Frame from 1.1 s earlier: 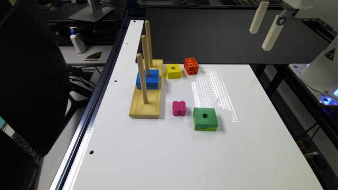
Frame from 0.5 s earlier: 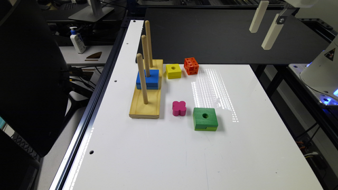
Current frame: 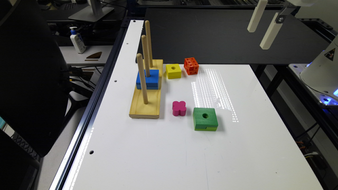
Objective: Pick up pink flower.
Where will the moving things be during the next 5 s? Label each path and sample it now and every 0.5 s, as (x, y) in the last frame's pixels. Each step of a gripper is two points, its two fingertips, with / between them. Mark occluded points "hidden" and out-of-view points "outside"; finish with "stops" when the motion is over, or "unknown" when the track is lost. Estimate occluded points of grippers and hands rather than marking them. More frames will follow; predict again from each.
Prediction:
white two-finger robot gripper: (264, 48)/(251, 31) (256, 52)/(243, 34) (245, 56)/(234, 37) (236, 58)/(226, 39) (221, 61)/(213, 41) (207, 65)/(200, 45) (199, 68)/(194, 47) (193, 76)/(188, 55) (188, 87)/(184, 65) (188, 92)/(184, 69) (186, 98)/(183, 76)

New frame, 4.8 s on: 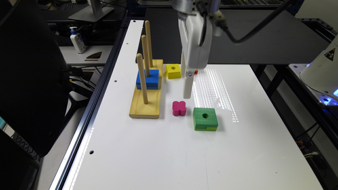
pink flower block: (179, 108) (179, 108) (179, 108) (179, 108) (179, 108) (179, 108) (179, 108) (179, 108) (179, 108) (179, 101) (180, 91)
white two-finger robot gripper: (187, 98)/(183, 75) (186, 101)/(182, 79) (185, 109)/(182, 87) (185, 111)/(182, 88) (184, 112)/(181, 90) (183, 113)/(180, 91) (181, 117)/(179, 97) (180, 117)/(178, 103) (180, 117)/(178, 105) (179, 110)/(178, 98) (180, 100)/(179, 88)

